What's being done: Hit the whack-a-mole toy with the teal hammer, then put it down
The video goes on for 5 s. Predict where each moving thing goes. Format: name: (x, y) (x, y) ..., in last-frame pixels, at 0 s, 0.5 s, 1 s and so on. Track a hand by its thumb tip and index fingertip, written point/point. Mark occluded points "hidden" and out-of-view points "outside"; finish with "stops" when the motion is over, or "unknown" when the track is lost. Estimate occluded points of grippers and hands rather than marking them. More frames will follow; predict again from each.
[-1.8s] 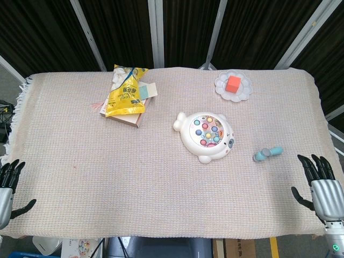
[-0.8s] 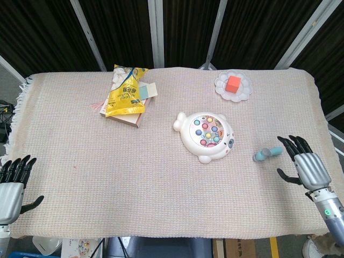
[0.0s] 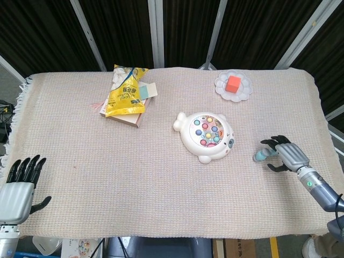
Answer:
teal toy hammer: (267, 154) (267, 154) (267, 154) (267, 153) (266, 153) (266, 153) (264, 150) (252, 142) (236, 134) (230, 133) (228, 132)
left robot hand: (51, 197)/(45, 159) (52, 197)/(47, 159) (53, 197)/(49, 159) (53, 196)/(49, 158) (53, 196)/(49, 158) (54, 196)/(50, 158) (55, 195)/(52, 157) (57, 194)/(55, 156) (56, 192)/(55, 155) stops
right robot hand: (268, 164)/(261, 142) (266, 163)/(261, 146) (265, 162)/(260, 149) (265, 159)/(260, 149) (265, 158)/(261, 148) (265, 156)/(263, 147) (264, 153)/(262, 144) (253, 146)/(249, 137) (236, 138)/(232, 129) (231, 136)/(226, 127) (230, 135)/(224, 126)

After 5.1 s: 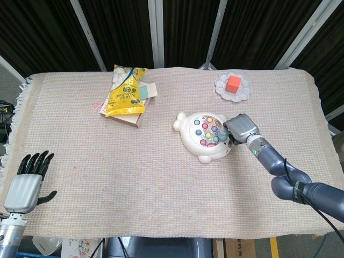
teal toy hammer: (228, 132) (219, 131) (213, 132) (216, 132) (243, 142) (256, 145) (263, 147) (264, 147) stops
right robot hand: (230, 135)/(224, 126) (221, 134)/(215, 124) (215, 135)/(209, 125) (219, 135)/(212, 126) (244, 146)/(239, 136) (256, 149)/(253, 139) (263, 150)/(260, 141) (263, 151)/(261, 141) (264, 152)/(261, 141) (265, 156)/(260, 140) (265, 159)/(259, 136)

